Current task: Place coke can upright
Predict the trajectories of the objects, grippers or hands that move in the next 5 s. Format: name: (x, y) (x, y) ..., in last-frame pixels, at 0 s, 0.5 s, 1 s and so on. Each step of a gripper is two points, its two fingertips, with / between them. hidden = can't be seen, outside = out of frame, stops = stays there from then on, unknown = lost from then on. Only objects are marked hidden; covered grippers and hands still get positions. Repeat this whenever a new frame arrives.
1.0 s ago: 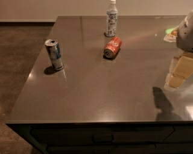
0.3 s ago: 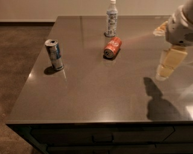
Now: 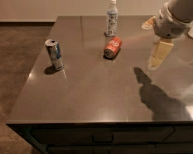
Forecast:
robot gripper: (142, 27)/(151, 68) (129, 22)/(144, 60) (120, 21)/(139, 55) (112, 22)/(135, 53) (105, 26)/(131, 53) (100, 30)/(129, 53) (98, 33)/(127, 53) (97, 36)/(127, 55) (99, 39)/(124, 56) (104, 45)/(118, 54) (106, 44)/(117, 54)

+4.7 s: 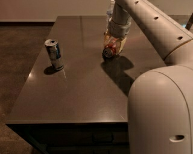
red coke can: (112, 48) (113, 47) (114, 46) (112, 44) (109, 42) (105, 44) (102, 47) (101, 49) (101, 51) (100, 53) (100, 54)
robot gripper: (105, 45)/(117, 54) (106, 43)/(117, 53) (107, 40)/(116, 51) (107, 37)/(113, 49) (105, 34)/(108, 47) (103, 35)/(105, 47) (101, 37)/(102, 49) (101, 39)/(101, 51) (101, 42)/(100, 53) (101, 44)/(101, 55) (102, 46)/(101, 56)

